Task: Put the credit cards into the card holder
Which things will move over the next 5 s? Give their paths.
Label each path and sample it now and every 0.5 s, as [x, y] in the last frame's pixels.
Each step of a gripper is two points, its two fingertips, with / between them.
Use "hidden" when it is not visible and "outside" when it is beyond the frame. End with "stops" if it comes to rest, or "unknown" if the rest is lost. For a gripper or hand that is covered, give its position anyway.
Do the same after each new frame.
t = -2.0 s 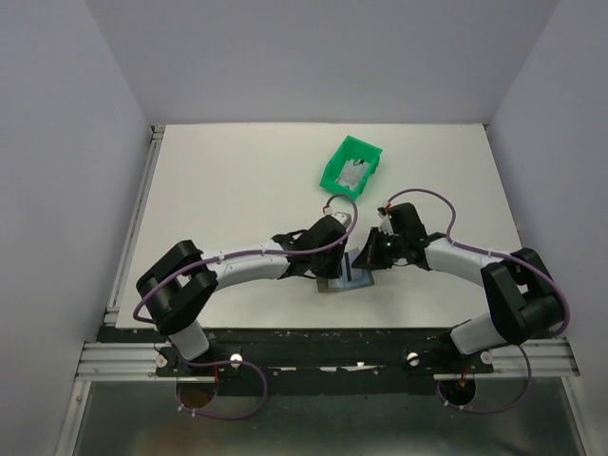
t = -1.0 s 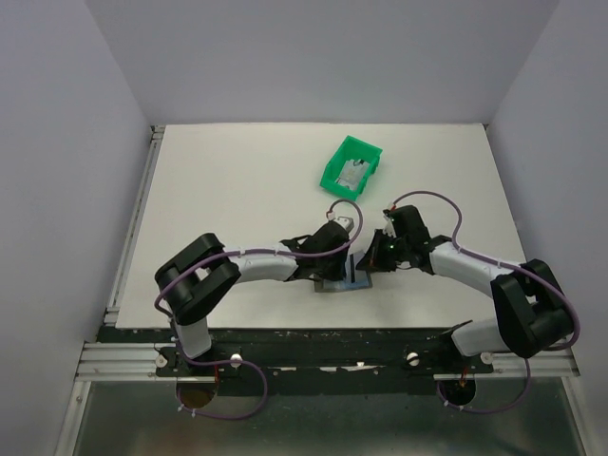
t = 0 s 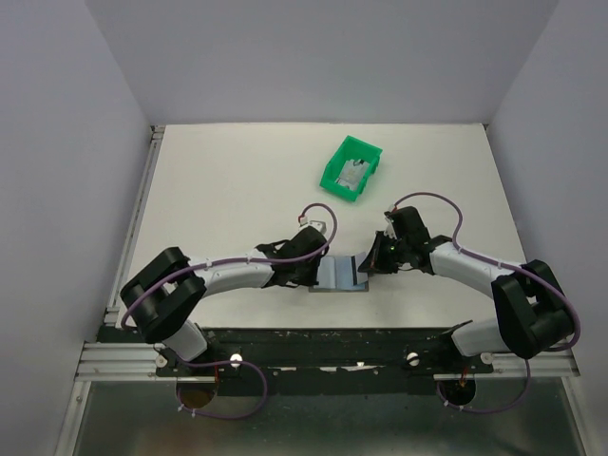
credit card with black stripe: [359, 270] [359, 270] [359, 270] [361, 267] [356, 256] [342, 266] [345, 271] stops
robot's left gripper: [315, 278]/[315, 278] [324, 249]/[324, 249] [340, 260]/[340, 260] [319, 277]/[319, 277] stops
robot's right gripper: [361, 269]/[361, 269] [361, 269]/[361, 269] [362, 269]/[362, 269] [365, 268]/[365, 268] [357, 252]/[357, 252] [342, 267]/[342, 267] [345, 275]/[345, 275] stops

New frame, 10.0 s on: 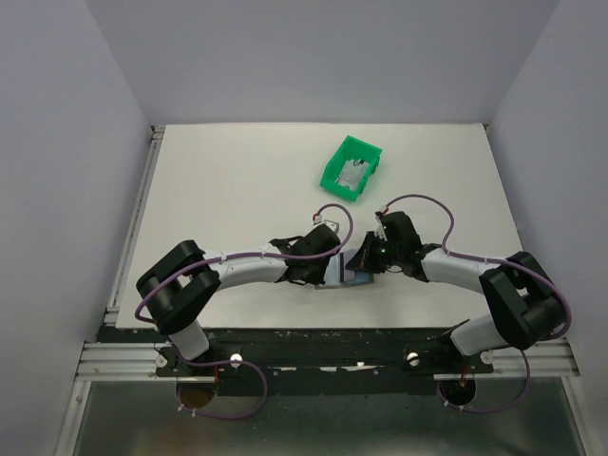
credit card with black stripe: [348, 266] [346, 265] [343, 265] [345, 269] [340, 266] [337, 267] [334, 268] [344, 268] [345, 267] [343, 267] [340, 266]
robot's right gripper: [347, 266]/[347, 266] [345, 265]/[345, 265] [342, 266]/[342, 266] [344, 270]/[344, 270] [340, 267]/[340, 267] [337, 268]/[337, 268] [332, 269]/[332, 270] [337, 267]/[344, 269] [347, 271]/[347, 271] [342, 271]/[342, 271] [340, 272]/[340, 272]

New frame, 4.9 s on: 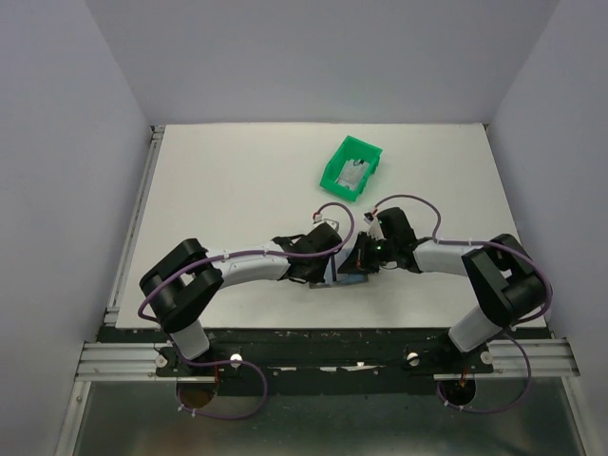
grey card holder with blue sleeves: [338, 269] [339, 269] [339, 269] [337, 270] [336, 270] [334, 270] [335, 270] [342, 272] [353, 273] stops
robot's left gripper: [319, 277]/[319, 277] [319, 276]/[319, 276] [313, 274]/[313, 274] [308, 271]/[309, 271] [307, 271]/[309, 271] [307, 267]/[309, 268] [329, 268]/[330, 268] [336, 263]/[336, 263] [342, 265]/[342, 265] [343, 265]/[343, 265] [335, 270]/[336, 270]
robot's right gripper: [339, 271]/[339, 271] [343, 273]/[343, 273] [343, 274]/[343, 274] [340, 274]/[340, 274] [333, 274]/[333, 274] [331, 275]/[331, 275] [329, 275]/[330, 276] [332, 274]/[338, 277] [348, 273]/[357, 277] [356, 273]/[363, 274] [353, 267]/[357, 268]

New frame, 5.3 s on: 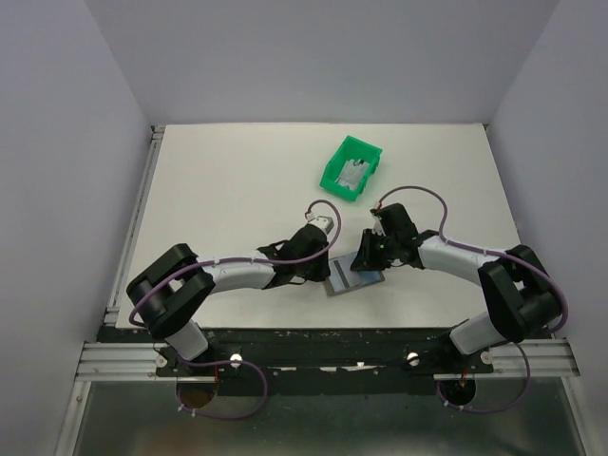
green plastic bin: [351, 168] [351, 168] [351, 168] [351, 168] [351, 168] [351, 168] [351, 168] [351, 168] [351, 168] [349, 172] [352, 191]
stack of grey credit cards: [352, 173] [352, 173] [352, 173] [352, 173] [352, 173] [352, 173] [352, 173] [352, 173] [352, 173] [351, 176] [352, 196]
credit card with black stripe: [347, 272] [345, 272] [339, 274] [333, 272] [330, 272] stops
robot's left gripper: [328, 272]/[330, 272] [319, 279]/[321, 280] [322, 278]/[323, 278] [322, 277]/[324, 277] [323, 277]/[324, 277] [307, 274]/[308, 274] [274, 264]/[285, 264] [268, 254]/[280, 254] stops
robot's right gripper: [352, 267]/[355, 268] [351, 268]/[354, 269] [345, 272]/[347, 272] [340, 272]/[341, 272] [340, 261]/[347, 261] [360, 258]/[367, 259] [356, 209]/[373, 213] [360, 166]/[376, 174] [359, 164]/[374, 172] [362, 181]/[366, 182] [368, 205]/[371, 205]

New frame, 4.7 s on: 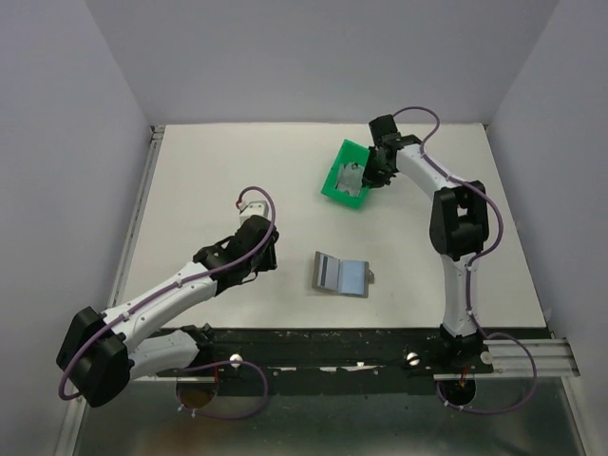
green plastic bin: [349, 174] [354, 202] [329, 219] [297, 241] [286, 263] [289, 266] [291, 269] [293, 267] [300, 254] [300, 229] [279, 241]
stack of grey credit cards: [350, 179] [354, 207] [329, 222] [294, 244] [285, 265] [287, 267] [291, 270] [295, 273] [302, 261] [305, 239] [281, 249]
robot's left gripper: [262, 256]/[274, 256] [270, 245]/[282, 245] [274, 230]/[287, 231] [260, 232]/[278, 231] [245, 269]/[265, 266] [252, 270]/[272, 266] [261, 271]/[271, 269] [275, 268]/[275, 268] [280, 256]/[280, 256] [280, 235]/[280, 235] [260, 236]/[260, 236]
robot's right gripper: [364, 187]/[366, 188] [369, 212]/[372, 212] [348, 221]/[351, 221] [314, 242]/[316, 241] [306, 264]/[308, 263] [304, 265]/[308, 264] [302, 262]/[311, 258] [310, 241]/[321, 238] [328, 228]/[339, 226] [335, 228]/[346, 227] [312, 225]/[323, 222]

